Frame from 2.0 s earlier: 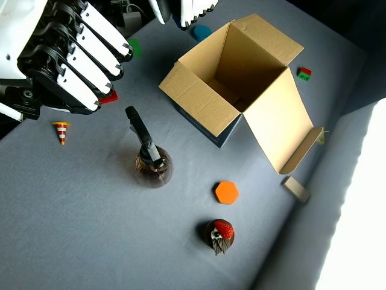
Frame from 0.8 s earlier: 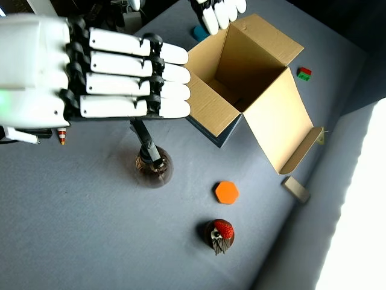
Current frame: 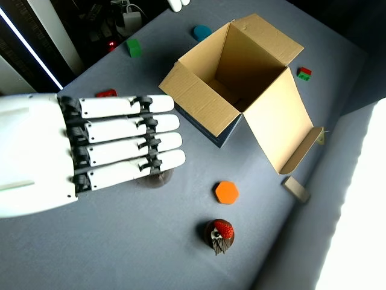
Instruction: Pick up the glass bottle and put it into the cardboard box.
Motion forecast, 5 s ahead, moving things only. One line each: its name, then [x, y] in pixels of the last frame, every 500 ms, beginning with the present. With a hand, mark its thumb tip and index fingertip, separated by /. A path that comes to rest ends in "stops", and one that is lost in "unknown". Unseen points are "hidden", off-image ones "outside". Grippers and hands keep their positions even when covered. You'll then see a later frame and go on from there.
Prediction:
glass spray bottle with black trigger: [150, 155] [150, 155] [150, 155] [150, 155] [150, 155] [150, 155] [151, 155] [152, 155] [157, 151] [170, 123] [186, 90]
left robot hand: [75, 121]/[174, 103] [81, 145]/[182, 124] [103, 151]/[196, 134] [119, 152]/[203, 136] [126, 151]/[204, 136] [129, 152]/[202, 138] [133, 153]/[190, 142] [136, 154]/[175, 147] [136, 147]/[172, 144] [145, 101]/[187, 91] [165, 59]/[203, 47]
right robot hand: [106, 0]/[177, 11] [104, 9]/[166, 28] [85, 30]/[146, 50] [88, 42]/[147, 60] [97, 50]/[153, 68] [99, 58]/[153, 78] [100, 60]/[155, 80] [100, 60]/[156, 81] stops

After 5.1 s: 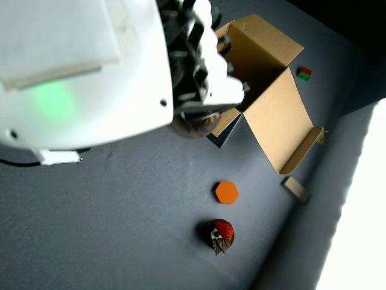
glass spray bottle with black trigger: [189, 84] [208, 55] [227, 52] [233, 58] [234, 57] [237, 64] [241, 68] [244, 71] stops
left robot hand: [169, 51]/[206, 39] [192, 15]/[230, 5] [213, 18]/[251, 8] [221, 30]/[257, 21] [223, 28]/[259, 19] [224, 36]/[260, 29] [222, 34]/[270, 22] [220, 30]/[279, 15] [190, 26]/[252, 24] [136, 54]/[195, 77] [121, 65]/[163, 118]
right robot hand: [101, 61]/[157, 82] [101, 61]/[158, 81] [101, 61]/[158, 81] [101, 61]/[158, 81] [101, 61]/[158, 81] [101, 61]/[158, 81] [102, 61]/[158, 81] [102, 60]/[159, 80] [99, 52]/[159, 69] [93, 39]/[158, 53] [88, 30]/[159, 48]

